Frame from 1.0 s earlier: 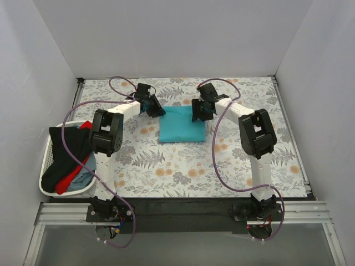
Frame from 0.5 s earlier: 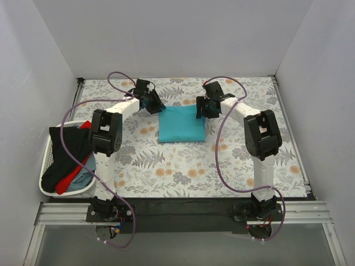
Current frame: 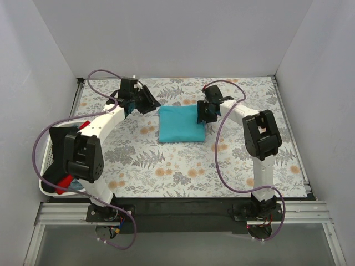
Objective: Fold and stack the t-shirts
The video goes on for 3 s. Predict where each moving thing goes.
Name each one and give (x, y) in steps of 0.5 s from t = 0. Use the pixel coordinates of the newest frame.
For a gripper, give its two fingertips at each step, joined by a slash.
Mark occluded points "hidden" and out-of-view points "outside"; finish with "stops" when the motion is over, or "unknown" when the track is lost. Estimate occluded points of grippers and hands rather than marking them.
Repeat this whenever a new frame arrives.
folded teal t-shirt: (182, 124) (189, 118) (211, 106) (238, 97) (254, 92) stops
robot's left gripper: (157, 108)/(160, 106) (150, 121)/(154, 119) (147, 128)/(151, 126) (147, 130)/(151, 128) (150, 121)/(154, 119) (149, 121)/(153, 119) (146, 120)/(150, 118)
robot's right gripper: (197, 122)/(206, 122) (201, 118)/(201, 118) (229, 100)/(229, 100) (256, 94)/(256, 94) (270, 86)/(272, 86) (256, 91)/(273, 91) (205, 111)/(223, 109)

